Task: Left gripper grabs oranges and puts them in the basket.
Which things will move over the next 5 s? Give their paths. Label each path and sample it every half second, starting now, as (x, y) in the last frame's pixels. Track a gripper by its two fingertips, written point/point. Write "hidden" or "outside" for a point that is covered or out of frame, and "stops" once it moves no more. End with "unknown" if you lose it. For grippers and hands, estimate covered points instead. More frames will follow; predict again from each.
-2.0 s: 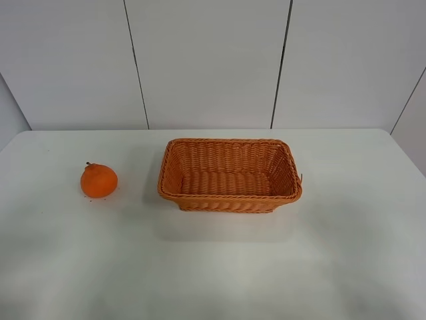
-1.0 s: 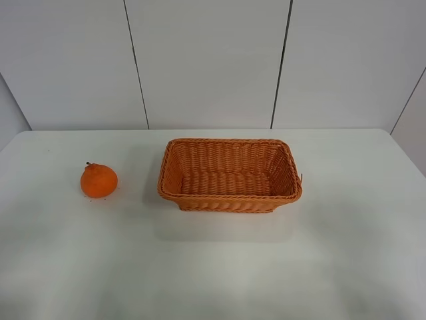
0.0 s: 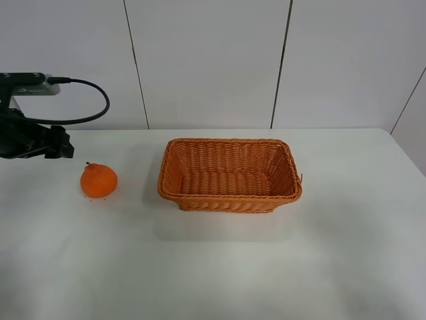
orange fruit: (99, 181) (100, 182) (99, 183) (97, 185) (99, 177) (126, 157) (191, 134) (227, 144) (227, 161) (227, 175) (227, 175)
left gripper: (71, 157)/(49, 157) (90, 169)/(70, 166) (102, 179)/(88, 174) (93, 184)/(94, 175) (93, 176)/(96, 166) (122, 155)/(119, 144) (188, 132)/(185, 120) (224, 140)/(221, 129) (225, 158)/(222, 149) (226, 172)/(223, 164) (231, 169)/(220, 161)

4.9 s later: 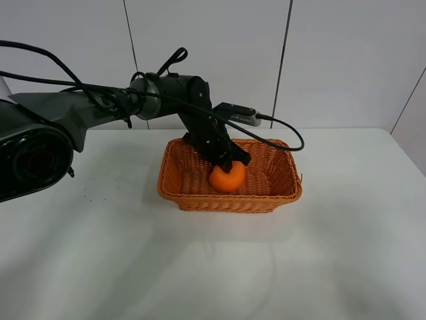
left gripper: (228, 172)/(222, 164) (241, 161)/(215, 151) (235, 159)/(207, 147) (167, 109)/(136, 101) (72, 66)/(32, 64) (37, 68)/(1, 65) outside outside outside outside outside

